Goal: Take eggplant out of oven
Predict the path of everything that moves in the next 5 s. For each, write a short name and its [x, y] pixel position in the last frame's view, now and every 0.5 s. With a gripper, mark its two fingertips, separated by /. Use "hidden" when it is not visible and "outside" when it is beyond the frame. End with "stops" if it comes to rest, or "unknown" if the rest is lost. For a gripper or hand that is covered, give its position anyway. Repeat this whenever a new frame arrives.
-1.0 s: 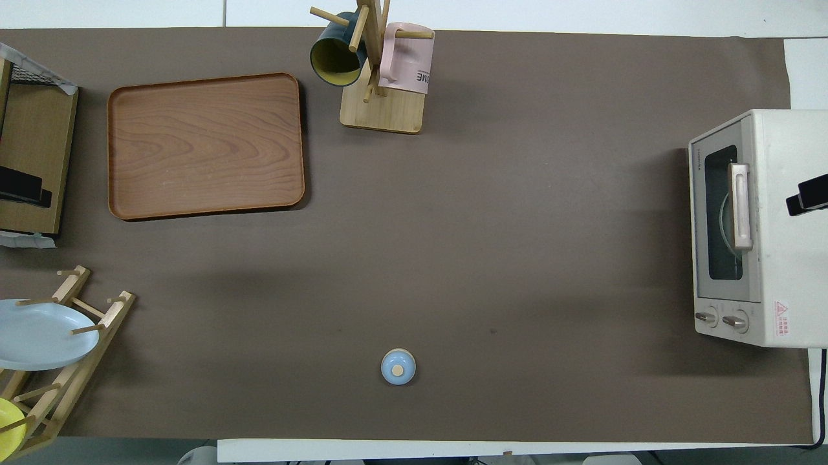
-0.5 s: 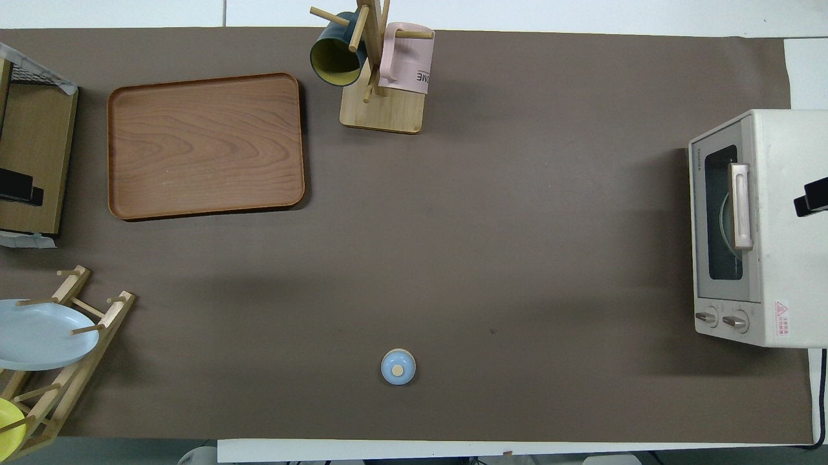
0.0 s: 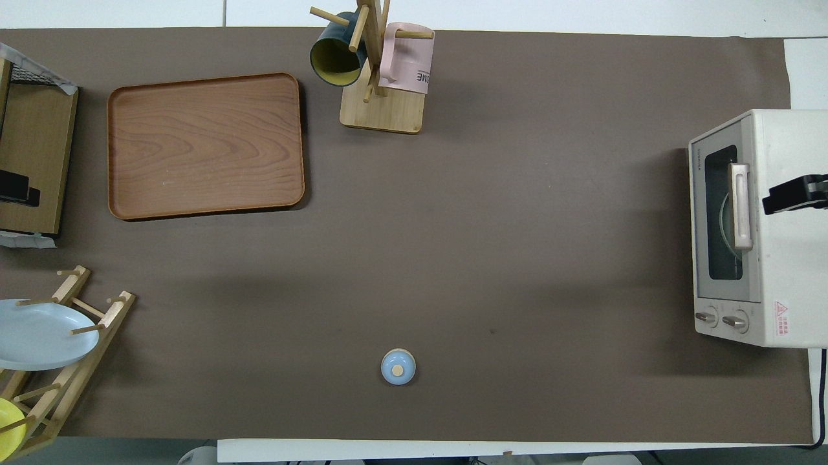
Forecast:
oven door with glass window: [722, 211] [722, 211] [721, 211] [685, 213] [654, 217] stops
light green plate: hidden hidden hidden hidden [724, 226] [724, 226] hidden hidden hidden [415, 231] [409, 230]
dark purple eggplant: hidden hidden hidden hidden hidden [734, 220] hidden hidden hidden [431, 231] [400, 234]
robot's right gripper: [818, 200]/[765, 205] [756, 204]/[754, 204] [738, 204]/[737, 204] [654, 196]/[653, 196] [601, 192]/[601, 192] [570, 191]/[549, 191] [683, 206]/[650, 204] [675, 211]/[659, 213] [575, 200]/[574, 200] [384, 213]/[383, 212] [353, 202]/[335, 194]

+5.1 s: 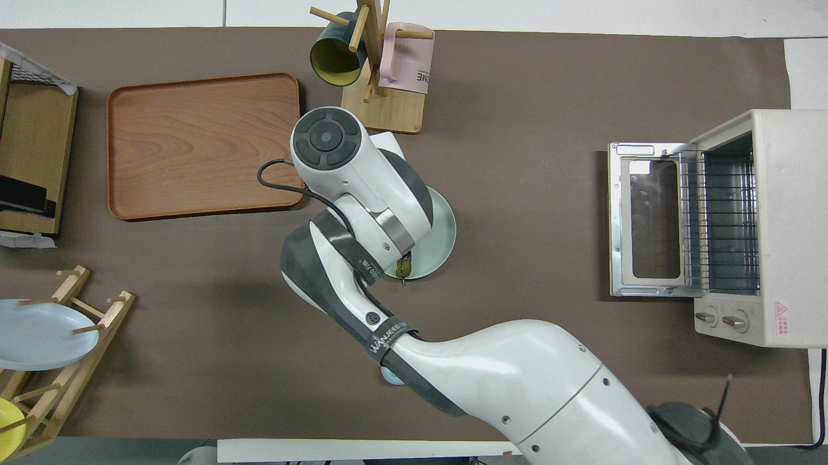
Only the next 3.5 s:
oven door with glass window: [652, 220] [652, 220] [652, 219] [654, 219] [666, 217] [710, 211] [722, 211] [722, 211]
dark purple eggplant: [391, 235] [391, 235] [392, 235] [396, 234] [376, 223] [278, 177] [249, 163] [255, 164]
robot's left gripper: [48, 208]/outside [300, 212]/[247, 224] [404, 220]/[362, 238] [400, 215]/[373, 228] [388, 204]/[370, 212] [249, 152]/[232, 160] [261, 144]/[238, 153] [259, 137]/[219, 154]
robot's right gripper: [367, 197]/[347, 190] [518, 185]/[511, 184] [596, 206]/[596, 206] [602, 210]/[601, 210] [625, 202]/[625, 202] [730, 200]/[721, 201] [826, 213]/[760, 218] outside/[776, 212]

